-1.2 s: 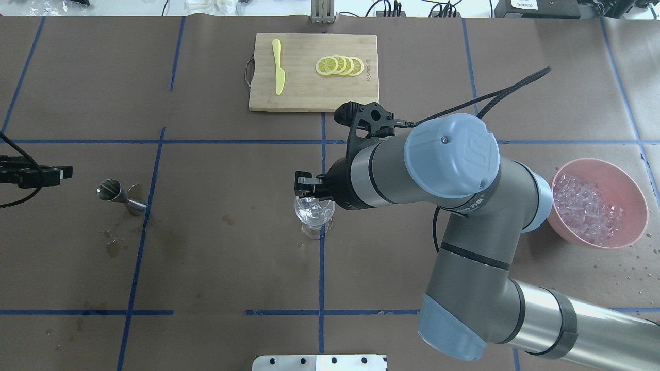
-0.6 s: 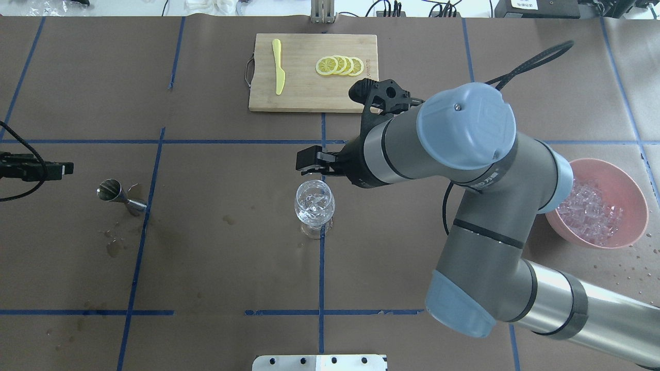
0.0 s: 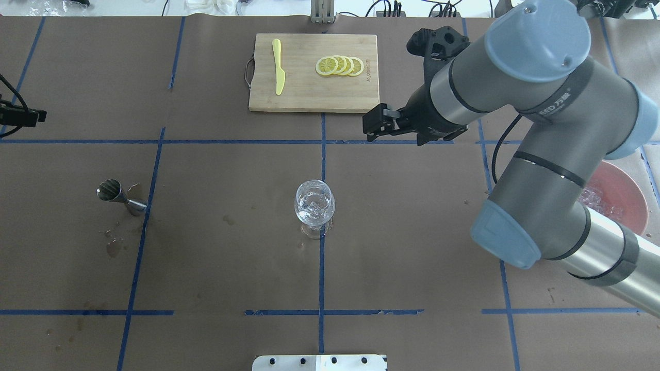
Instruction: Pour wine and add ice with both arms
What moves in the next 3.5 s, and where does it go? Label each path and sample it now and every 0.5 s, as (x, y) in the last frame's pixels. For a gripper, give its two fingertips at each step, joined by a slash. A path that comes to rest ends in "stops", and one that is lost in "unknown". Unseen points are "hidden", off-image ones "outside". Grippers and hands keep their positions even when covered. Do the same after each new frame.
robot's left gripper: (1, 100)/(42, 116) outside/(24, 105) outside outside outside outside stops
robot's right gripper: (372, 136)/(417, 140) (457, 119)/(501, 113) (533, 114)/(575, 100) (609, 112)/(646, 100) outside outside outside outside

